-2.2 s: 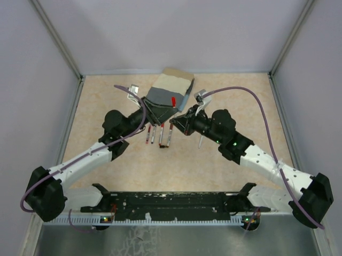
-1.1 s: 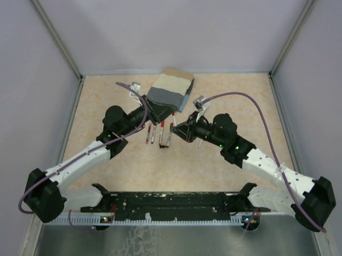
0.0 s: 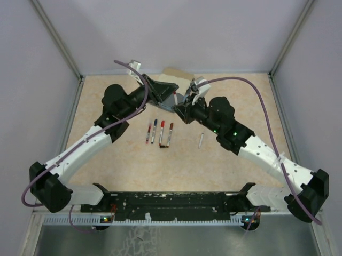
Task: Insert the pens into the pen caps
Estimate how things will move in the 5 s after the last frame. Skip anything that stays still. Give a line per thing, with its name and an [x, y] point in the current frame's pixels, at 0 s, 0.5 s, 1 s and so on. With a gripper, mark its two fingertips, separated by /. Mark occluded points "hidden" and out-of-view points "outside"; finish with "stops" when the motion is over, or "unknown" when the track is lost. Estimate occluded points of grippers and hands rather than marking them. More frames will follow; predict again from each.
white marker with red cap: [175, 97] [174, 85] [177, 86] hidden hidden [190, 103] [193, 114] hidden hidden hidden [182, 135]
robot's left gripper: [179, 88]/[179, 88] [176, 74]/[176, 75] [179, 78]/[180, 78] [184, 82]/[185, 83] [190, 91]/[190, 91] [194, 101]/[195, 101] [193, 115]/[198, 117] [175, 107]/[182, 109] [155, 112]/[164, 113] [148, 115]/[158, 116] [146, 116]/[156, 117]
robot's right gripper: [174, 104]/[174, 104] [173, 88]/[173, 88] [176, 93]/[177, 93] [182, 94]/[182, 94] [189, 103]/[190, 103] [189, 114]/[190, 114] [187, 124]/[187, 123] [190, 131]/[191, 131] [184, 134]/[185, 134] [180, 139]/[181, 139] [179, 141]/[183, 141]

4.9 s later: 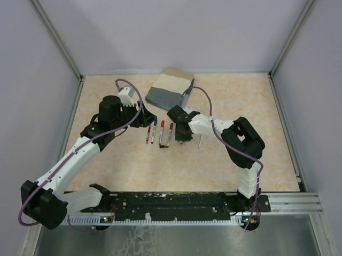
robot's right gripper: [179, 141]/[183, 141] [178, 135]/[183, 135] [179, 134]/[183, 134] [178, 135]/[182, 134] [180, 135]/[180, 135] [179, 137]/[180, 138] [178, 138]/[180, 138] [178, 138]/[180, 138] [178, 138]/[180, 138] [179, 132]/[182, 132] [168, 132]/[171, 130]

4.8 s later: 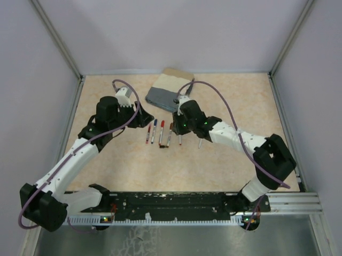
robot's right gripper: [172, 130]/[175, 128] [176, 128]/[182, 126] [178, 132]/[183, 131] [179, 133]/[182, 133] [180, 134]/[181, 134] [180, 133]/[184, 134] [170, 131]/[173, 129] [160, 142]/[162, 138] [159, 149]/[162, 142] [159, 151]/[162, 145] [159, 156]/[161, 150]

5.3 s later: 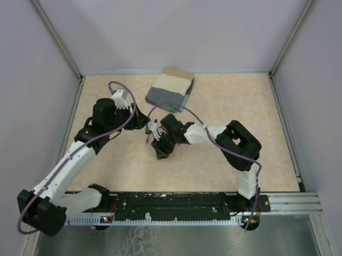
thin white pen with black tip: [201, 141] [201, 141] [201, 141] [201, 141] [203, 142] [195, 141] [168, 142] [136, 141] [140, 131] [148, 125] [148, 125]
robot's left gripper: [139, 118]/[149, 119] [139, 118]/[149, 119] [139, 118]/[149, 119] [139, 118]/[149, 119] [139, 118]/[149, 119] [142, 121]/[152, 121] [153, 125]/[161, 126] [158, 130]/[166, 132] [135, 118]/[146, 117] [135, 115]/[145, 113] [140, 121]/[148, 120]
robot's right gripper: [158, 159]/[160, 153] [158, 156]/[161, 152] [184, 133]/[191, 131] [199, 140]/[206, 140] [202, 143]/[203, 143] [196, 142]/[196, 142] [178, 144]/[178, 144] [178, 139]/[178, 139] [178, 141]/[180, 138] [181, 145]/[184, 142] [183, 148]/[186, 146]

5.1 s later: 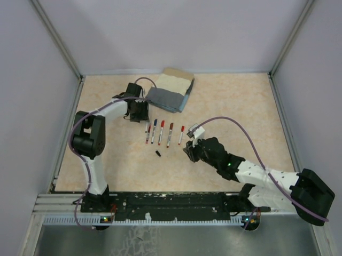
thin white pen with black tip: [148, 125] [144, 126] [139, 133] [137, 141] [159, 137] [171, 137] [173, 137] [172, 135] [172, 133] [143, 121] [126, 121]
robot's left gripper: [141, 122]/[149, 121] [140, 123]/[146, 123] [138, 130]/[138, 130] [137, 138]/[138, 138] [164, 137]/[164, 137] [175, 136]/[176, 136] [174, 135]/[178, 135] [176, 135]/[179, 135] [176, 132]/[176, 132] [145, 115]/[145, 115] [126, 120]/[126, 120]
robot's right gripper: [183, 148]/[186, 146] [183, 149]/[186, 147] [183, 150]/[185, 148] [179, 149]/[183, 147] [169, 143]/[175, 144] [169, 143]/[170, 144] [170, 144]/[171, 144] [172, 138]/[173, 138] [172, 137]/[177, 138] [169, 147]/[175, 144] [157, 151]/[163, 148]

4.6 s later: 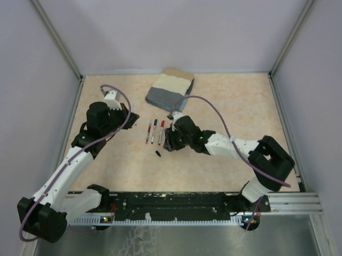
thin white pen with black tip: [135, 117] [122, 122] [122, 122] [122, 122] [133, 124] [167, 133] [182, 127] [185, 128] [186, 130] stops
small black pen cap: [158, 154] [158, 154] [158, 154] [158, 154] [169, 150] [189, 125] [194, 117] [191, 118] stops
robot's left gripper: [138, 115]/[138, 115] [125, 121]/[125, 121] [125, 121]/[125, 121] [125, 121]/[125, 121] [134, 122]/[134, 122] [171, 133]/[171, 133] [187, 129]/[187, 129] [190, 130]/[190, 130] [191, 133]/[191, 133] stops
robot's right gripper: [164, 147]/[170, 144] [156, 151]/[162, 148] [156, 154]/[162, 151] [156, 153]/[158, 152] [168, 145]/[170, 144] [190, 120]/[191, 120] [197, 112]/[198, 112] [193, 113]/[194, 113] stops

